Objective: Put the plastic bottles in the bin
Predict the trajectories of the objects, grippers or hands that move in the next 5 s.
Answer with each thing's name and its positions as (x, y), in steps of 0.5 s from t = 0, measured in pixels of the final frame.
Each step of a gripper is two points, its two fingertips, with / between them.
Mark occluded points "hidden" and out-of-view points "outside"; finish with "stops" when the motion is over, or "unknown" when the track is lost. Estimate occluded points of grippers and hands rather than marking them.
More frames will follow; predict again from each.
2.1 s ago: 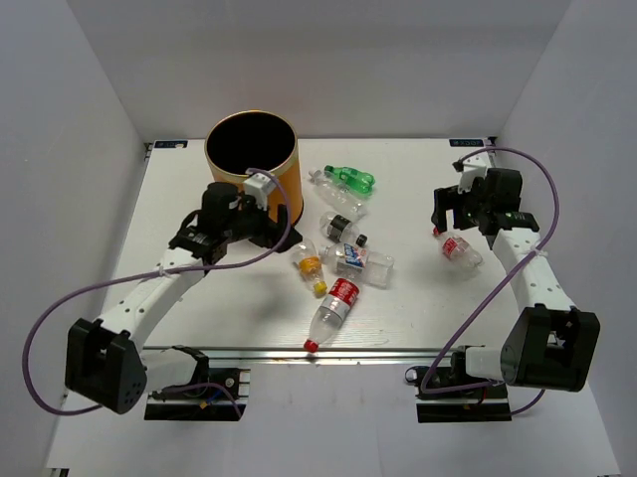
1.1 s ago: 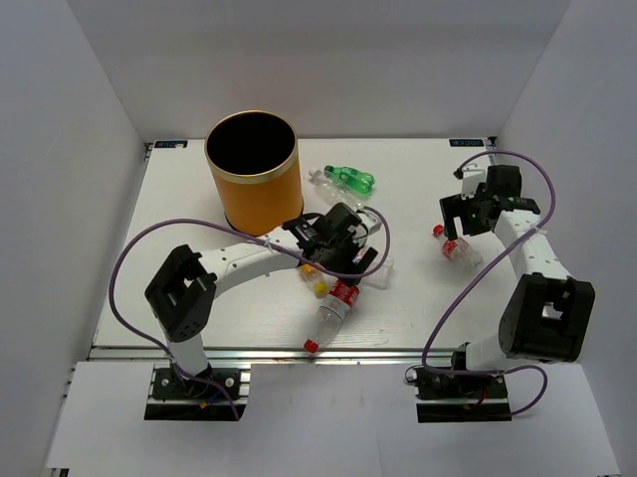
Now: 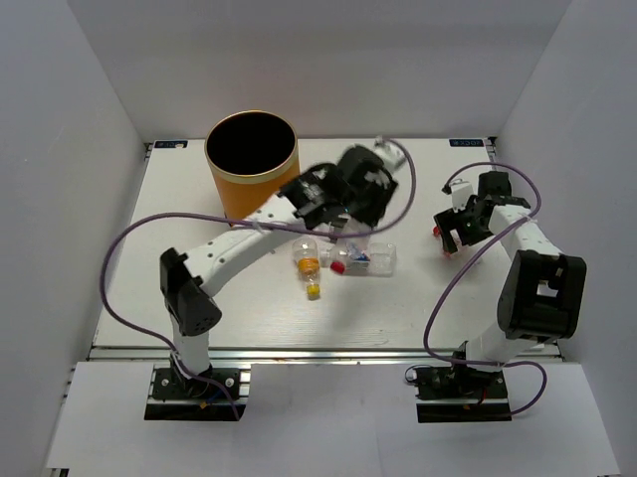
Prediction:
large clear bottle with red label: (353, 232) (275, 141) (249, 119) (234, 122) hidden hidden hidden hidden hidden hidden hidden
small clear bottle with red label: (459, 248) (455, 247) (450, 248) (422, 221) (355, 126) (264, 110) (230, 141) (224, 156) (223, 158) (223, 158) hidden
bottle with orange label and yellow cap: (308, 266) (308, 266) (308, 266) (308, 266) (308, 266) (308, 266) (308, 266) (308, 264) (309, 237) (312, 153) hidden
robot's left gripper: (367, 205)/(381, 214) (256, 108)/(273, 108) (226, 92)/(241, 86) (213, 98)/(245, 87) (262, 166)/(291, 175) (264, 264)/(291, 268) (287, 265)/(313, 268) (298, 261)/(327, 264) (302, 257)/(322, 260) (273, 114)/(301, 112) (224, 125)/(253, 120)
robot's right gripper: (445, 249)/(472, 238) (448, 261)/(463, 253) (446, 261)/(461, 252) (431, 257)/(442, 247) (350, 141)/(359, 125) (257, 126)/(264, 109) (247, 127)/(262, 102) (353, 153)/(366, 138) (375, 258)/(379, 229) (374, 266)/(374, 238) (374, 263)/(374, 237)

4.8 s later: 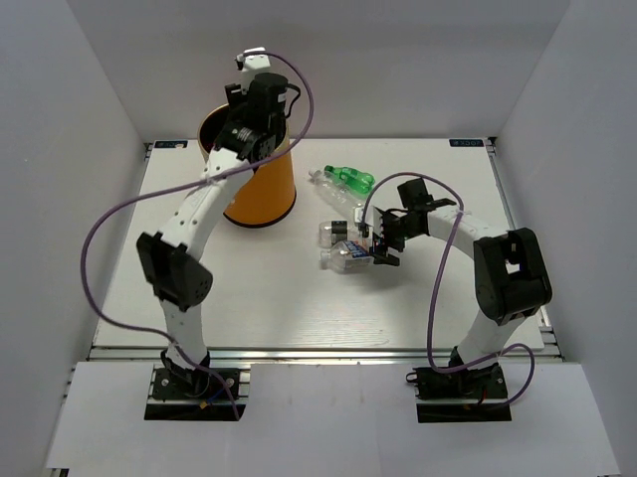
clear bottle with blue label: (356, 255) (354, 255) (334, 166) (266, 98) (224, 135) (224, 135) (223, 136) (223, 136) hidden hidden hidden
small bottle with black label: (342, 233) (342, 233) (342, 233) (342, 233) (342, 233) (342, 232) (344, 231) (311, 174) (253, 89) (257, 128) hidden
robot's left gripper: (240, 112)/(264, 107) (224, 138)/(258, 134) (252, 199)/(282, 214) (265, 252)/(289, 267) (291, 238)/(313, 256) (333, 212)/(347, 237) (339, 237)/(347, 254) (327, 167)/(343, 184) (230, 98)/(257, 102) (220, 133)/(253, 138) (235, 150)/(271, 160)
robot's right gripper: (373, 262)/(374, 234) (373, 261)/(372, 246) (355, 188)/(358, 170) (275, 117)/(281, 99) (249, 131)/(262, 103) (382, 119)/(400, 107) (376, 138)/(396, 125) (368, 167)/(384, 156) (349, 180)/(364, 168) (339, 196)/(355, 182) (335, 216)/(348, 203)

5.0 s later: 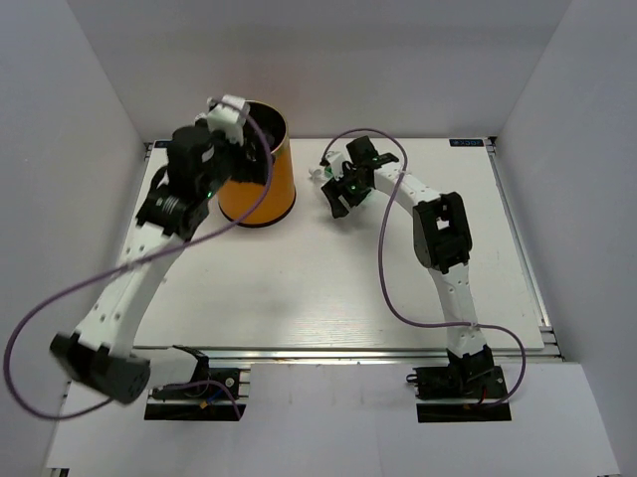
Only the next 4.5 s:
clear unlabelled bottle: (337, 195) (333, 124) (293, 81) (258, 119) (245, 145) stops
green bottle: (350, 179) (350, 179) (350, 179) (350, 179) (350, 179) (350, 179) (347, 178) (329, 151) (283, 76) (250, 110)
robot's left gripper: (237, 145)/(272, 155) (236, 222)/(267, 228) (239, 249)/(268, 254) (238, 255)/(267, 259) (242, 259)/(271, 263) (246, 265)/(274, 268) stops
robot's right gripper: (335, 216)/(349, 202) (342, 184)/(352, 175) (296, 110)/(304, 96) (245, 146)/(254, 120) (323, 103)/(342, 88) (342, 172)/(359, 153) (350, 195)/(361, 181) (335, 163)/(347, 148) (276, 104)/(286, 82) (250, 138)/(261, 111)

